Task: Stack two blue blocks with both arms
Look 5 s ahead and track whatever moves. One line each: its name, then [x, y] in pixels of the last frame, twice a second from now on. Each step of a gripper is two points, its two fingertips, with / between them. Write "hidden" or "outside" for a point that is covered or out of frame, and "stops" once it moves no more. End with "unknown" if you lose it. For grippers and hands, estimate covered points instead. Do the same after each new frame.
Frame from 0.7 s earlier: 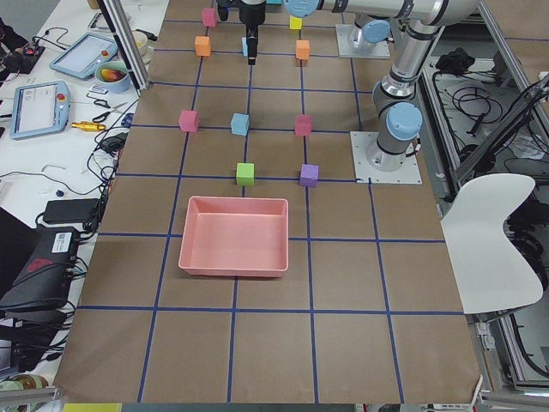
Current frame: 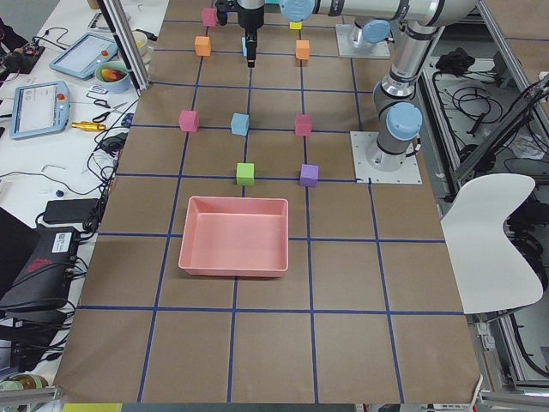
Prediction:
light blue block: [240, 124] [240, 124] [240, 124] [240, 124] [240, 124] [240, 124] [240, 124] [240, 124] [238, 123] [234, 121] [228, 116]
left gripper: [251, 67]/[251, 57] [244, 90]/[245, 79] [237, 112]/[239, 101] [239, 122]/[240, 111] [239, 127]/[240, 116] [239, 129]/[240, 118] [239, 131]/[240, 120] [239, 130]/[240, 121] [237, 128]/[238, 119] [234, 126]/[235, 117] [228, 121]/[229, 112]
right gripper: outside outside outside [244, 33]/[242, 24] [245, 38]/[244, 29] [248, 45]/[246, 37] [249, 50]/[247, 43] [246, 48]/[244, 41] [237, 56]/[236, 49] [228, 67]/[226, 59] [226, 80]/[225, 72]

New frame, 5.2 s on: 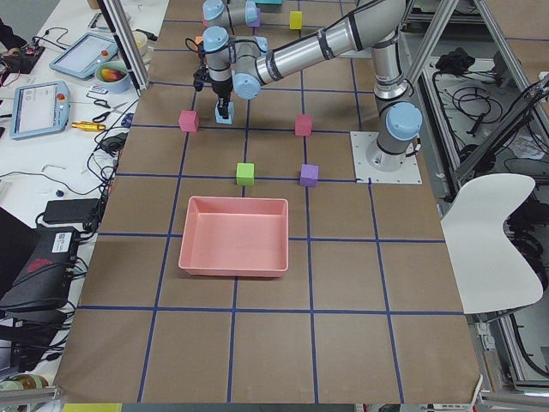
light blue block: [225, 113] [221, 107] [218, 100] [215, 89] [214, 75] [219, 73] [225, 71] stops
left gripper: [224, 118]/[225, 109] [221, 111]/[221, 102] [218, 104]/[218, 96] [215, 93]/[215, 85] [214, 80]/[213, 72] [220, 78]/[219, 70] [225, 76]/[224, 68] [227, 79]/[225, 68] [228, 77]/[225, 66] [228, 71]/[225, 61] [228, 66]/[225, 56]

